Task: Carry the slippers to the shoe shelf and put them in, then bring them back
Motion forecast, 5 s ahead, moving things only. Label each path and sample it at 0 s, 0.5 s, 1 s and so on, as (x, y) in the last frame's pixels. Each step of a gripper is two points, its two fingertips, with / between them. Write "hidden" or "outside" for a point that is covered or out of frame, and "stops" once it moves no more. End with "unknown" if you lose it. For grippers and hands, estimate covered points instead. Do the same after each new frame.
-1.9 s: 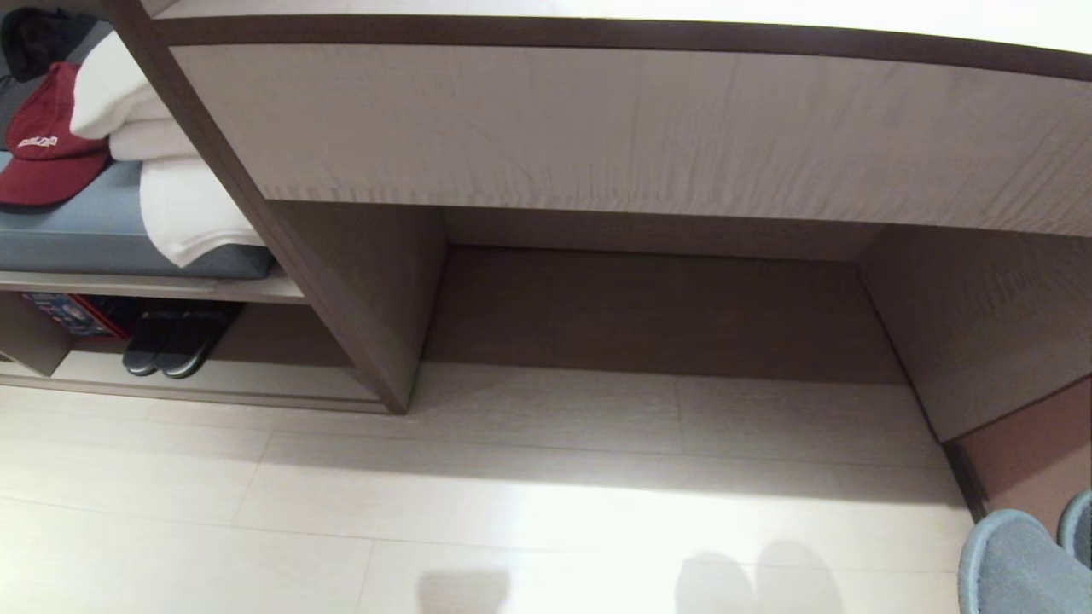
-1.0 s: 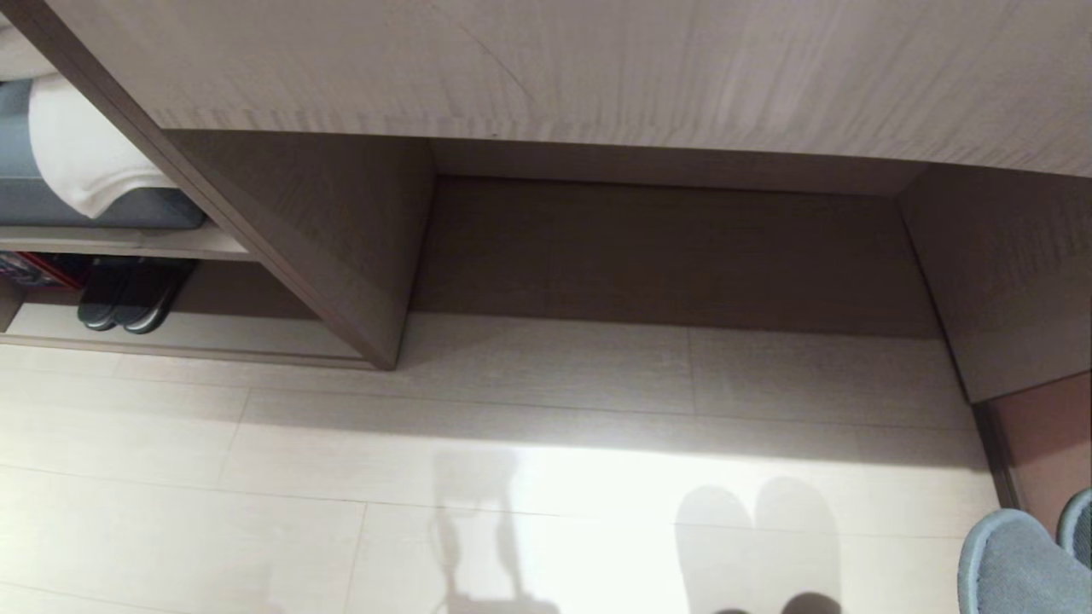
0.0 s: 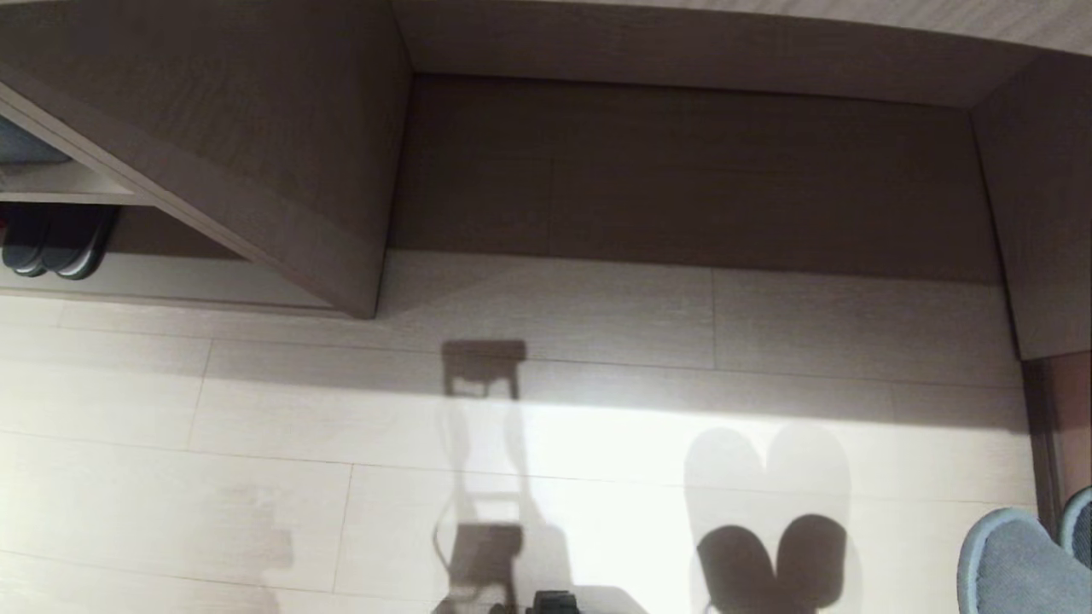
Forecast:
dark gray slipper: (1027, 580) (1027, 580) (1027, 580) (1027, 580) (1025, 580) (1025, 580) (1007, 481) (983, 357) (949, 246) (867, 236) (822, 248)
dark gray slipper: (1080, 534) (1079, 534) (1078, 534) (1078, 534) (1078, 534) (1078, 534) (1070, 436) (1060, 314) (1038, 209) (957, 220) (914, 237)
robot's right gripper: outside outside outside outside outside outside outside outside (965, 162)/(969, 162) (901, 191)/(905, 191) (863, 209)/(883, 210)

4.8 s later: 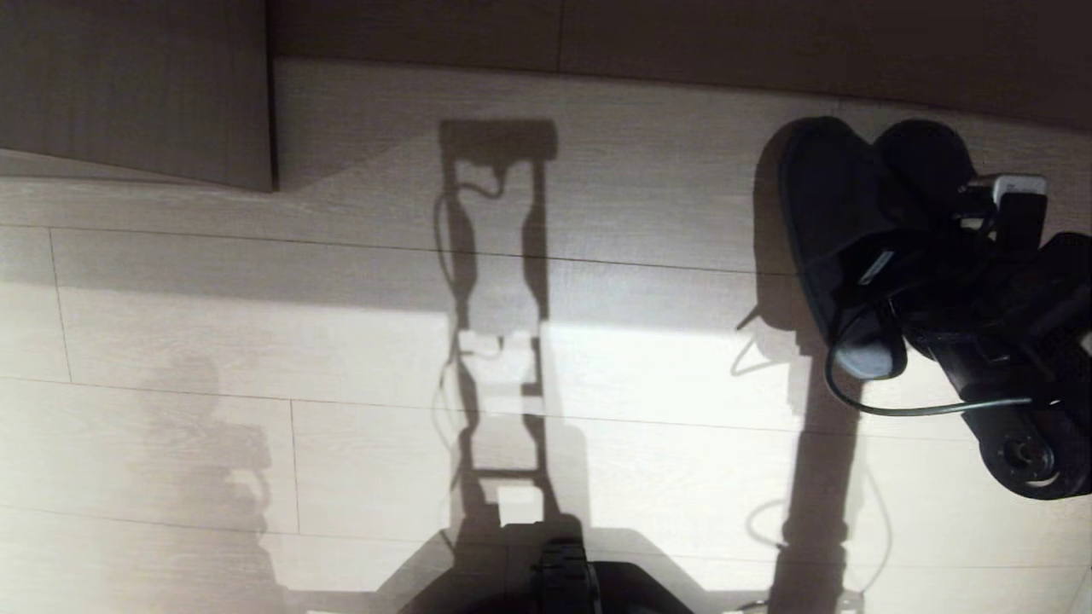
dark gray slipper: (838, 244) (799, 255) (792, 259) stops
dark gray slipper: (921, 235) (904, 240) (903, 241) (903, 241) (903, 241) (902, 241) (900, 241) (898, 250) (896, 270) (912, 274) (928, 267)
robot's right gripper: (885, 202)/(889, 202) (837, 224)/(887, 226) (825, 243)/(899, 244) (804, 272)/(884, 268) (821, 303)/(911, 293) (875, 280)/(941, 272) (971, 162)/(974, 162) (952, 135)/(955, 135) (931, 173)/(934, 173) (907, 177)/(909, 176) (937, 135)/(940, 135)

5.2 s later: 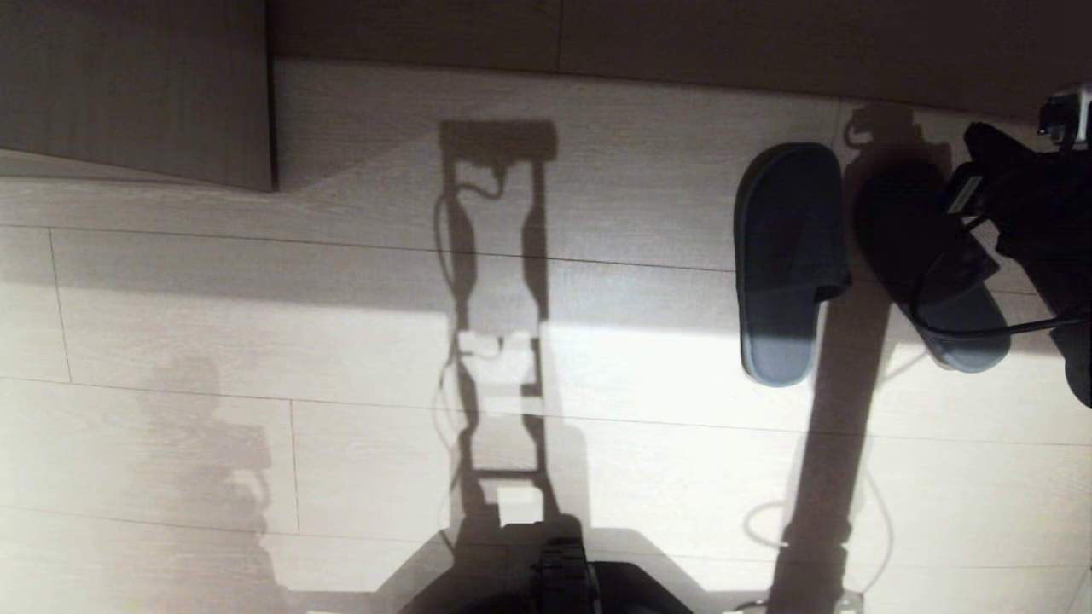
dark gray slipper: (932, 264) (932, 264) (932, 264) (932, 264) (917, 261) (899, 260) (891, 262) (887, 264) stops
robot's right gripper: (985, 122)/(988, 122) outside (1064, 231)/(1067, 231) (1012, 246)/(1015, 246) (962, 242)/(965, 242) (949, 237)/(952, 237) (956, 250)/(959, 249) (953, 256)/(956, 256) (950, 253)/(953, 253) (995, 236)/(998, 235) outside

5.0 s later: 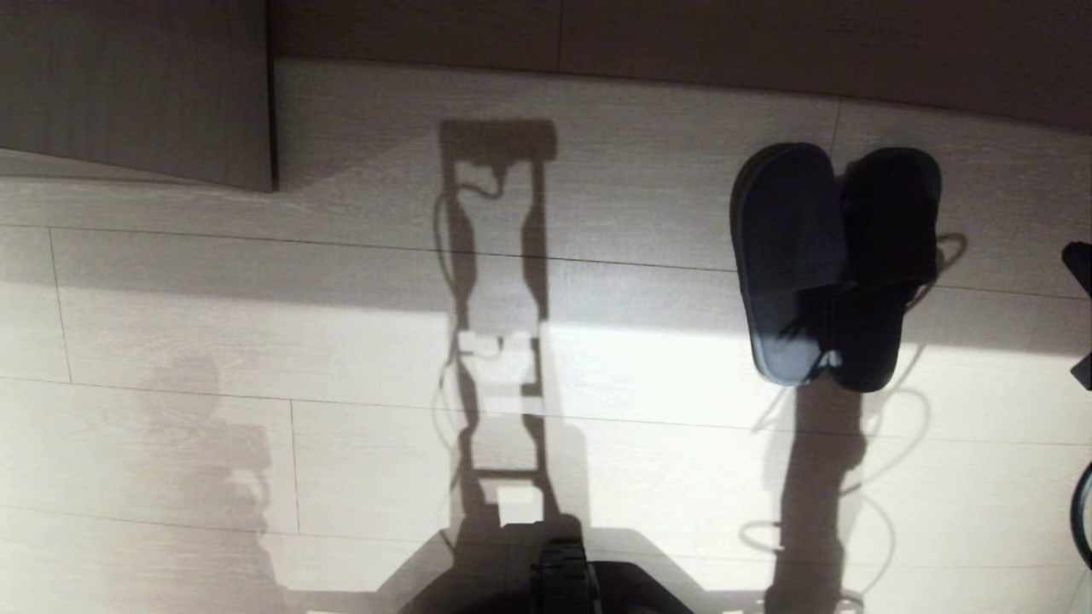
dark gray slipper: (790, 263) (790, 263) (790, 263) (790, 263) (790, 264) (769, 281) (746, 304) (726, 329) (706, 353) (696, 376) (686, 399)
dark gray slipper: (882, 266) (882, 266) (882, 266) (882, 266) (881, 267) (852, 284) (822, 307) (796, 331) (770, 355) (755, 378) (741, 401)

